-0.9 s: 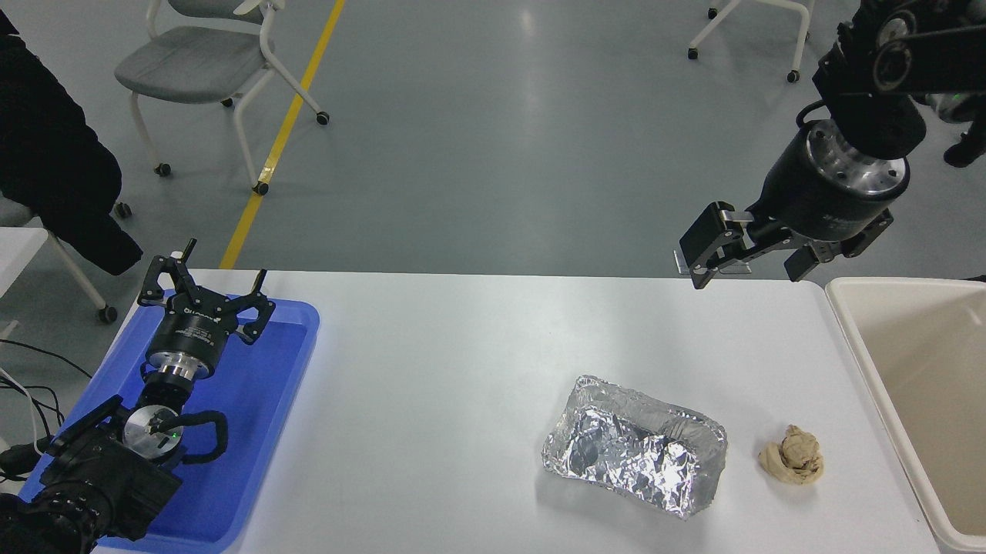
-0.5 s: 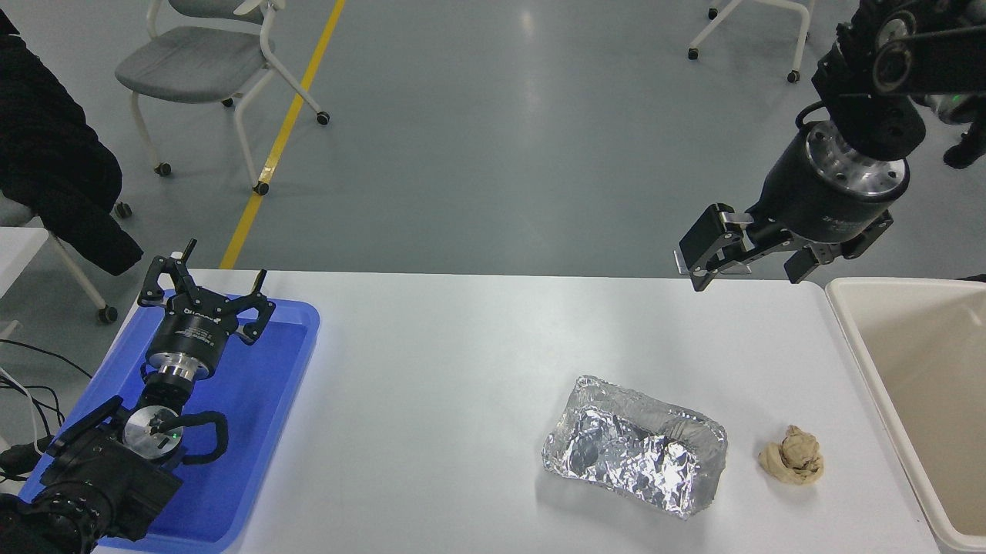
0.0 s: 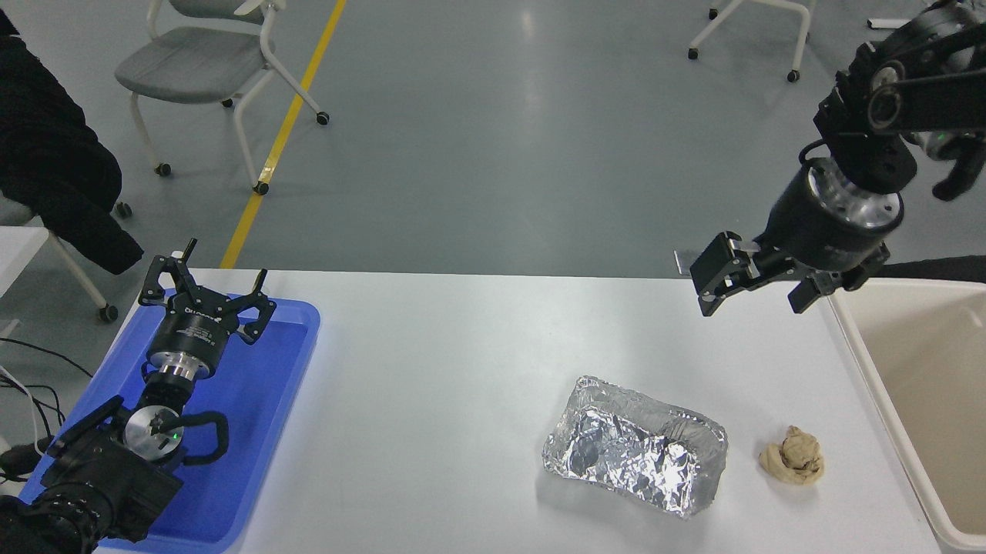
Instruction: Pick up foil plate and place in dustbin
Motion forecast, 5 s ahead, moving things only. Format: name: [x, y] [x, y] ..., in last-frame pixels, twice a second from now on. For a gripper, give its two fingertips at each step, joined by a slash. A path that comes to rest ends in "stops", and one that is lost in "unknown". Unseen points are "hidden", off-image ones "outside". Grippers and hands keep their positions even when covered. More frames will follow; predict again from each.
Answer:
crumpled foil tray: [635, 446] [635, 446] [635, 446] [635, 446] [635, 446] [642, 452] [668, 421] [710, 328] [756, 280] [840, 284] [968, 314]
robot's right gripper: [714, 310]/[797, 309] [734, 360]/[807, 372] [724, 429]/[788, 448] [700, 453]/[761, 474] [704, 470]/[722, 477] [707, 473]/[707, 473] [733, 416]/[733, 416] [788, 291]/[788, 291] [850, 241]/[850, 241] [939, 243]/[939, 243] outside

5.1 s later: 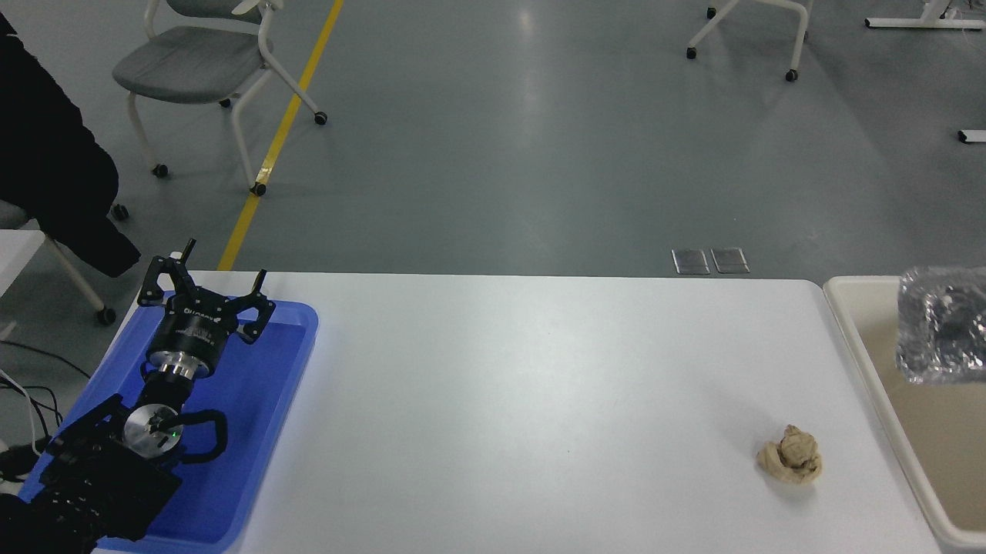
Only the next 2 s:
crumpled foil tray: [977, 325] [955, 361] [943, 417] hidden hidden
robot's right gripper: outside outside outside [946, 308]/outside [807, 301]/[880, 304]

